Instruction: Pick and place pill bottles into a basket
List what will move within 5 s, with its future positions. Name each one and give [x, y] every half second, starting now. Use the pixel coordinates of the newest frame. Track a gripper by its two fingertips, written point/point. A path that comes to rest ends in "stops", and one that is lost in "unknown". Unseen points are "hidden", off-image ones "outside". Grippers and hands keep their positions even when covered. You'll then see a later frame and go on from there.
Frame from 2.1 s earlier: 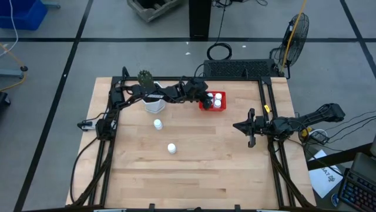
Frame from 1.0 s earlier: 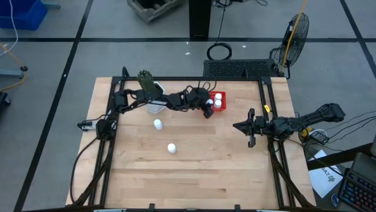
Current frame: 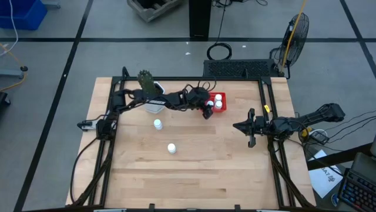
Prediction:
white pill bottle: [172, 148] [172, 148] [172, 148] [172, 148] [172, 148] [172, 148] [172, 148] [172, 148] [177, 146] [184, 134] [192, 113]
robot's left gripper: [209, 99]/[213, 106] [199, 109]/[201, 118] [183, 133]/[184, 141] [170, 142]/[170, 152] [170, 142]/[170, 152] [170, 139]/[171, 152] [173, 141]/[173, 153] [173, 144]/[173, 152] [176, 142]/[176, 149] [183, 130]/[183, 136] [190, 108]/[191, 114]

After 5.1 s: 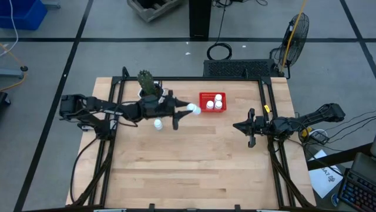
white pill bottle: [194, 109] [208, 99] [208, 87] [204, 98] [202, 100] [204, 97] [202, 95] [201, 95] stops
robot's left gripper: [191, 104]/[193, 110] [207, 94]/[208, 100] [208, 82]/[210, 87] [205, 93]/[206, 98] [203, 94]/[204, 100] [206, 92]/[206, 97] [203, 90]/[203, 95] [202, 89]/[202, 94] [202, 89]/[202, 94] [201, 90]/[201, 95] [199, 91]/[200, 96]

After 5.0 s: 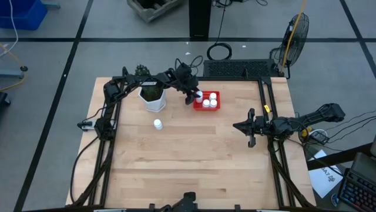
white pill bottle: [158, 124] [158, 124] [158, 124] [158, 124] [158, 124] hidden [158, 124] hidden hidden hidden [177, 128]
robot's left gripper: [199, 91]/[200, 96] [199, 91]/[200, 97] [195, 91]/[196, 98] [185, 114]/[184, 121] [176, 127]/[176, 135] [164, 131]/[165, 139] [155, 119]/[160, 126] [155, 117]/[160, 123] [156, 118]/[160, 124] [159, 121]/[162, 126] [174, 123]/[176, 128]

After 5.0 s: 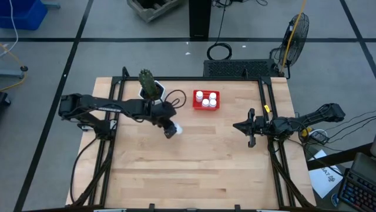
white pill bottle: [177, 128] [189, 117] [197, 100] [197, 98] hidden hidden hidden hidden hidden hidden [199, 105]
robot's left gripper: [174, 123]/[176, 128] [186, 110]/[189, 115] [192, 91]/[195, 95] [195, 93]/[198, 98] [196, 95]/[198, 100] [196, 98]/[198, 103] [197, 100]/[199, 104] [196, 101]/[199, 107] [193, 99]/[196, 105] [198, 128]/[198, 128] [196, 147]/[196, 148]

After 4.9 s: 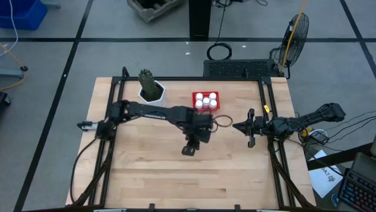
robot's left gripper: [198, 149]/[198, 149] [178, 132]/[178, 134] [155, 121]/[155, 122] [148, 119]/[148, 120] stops

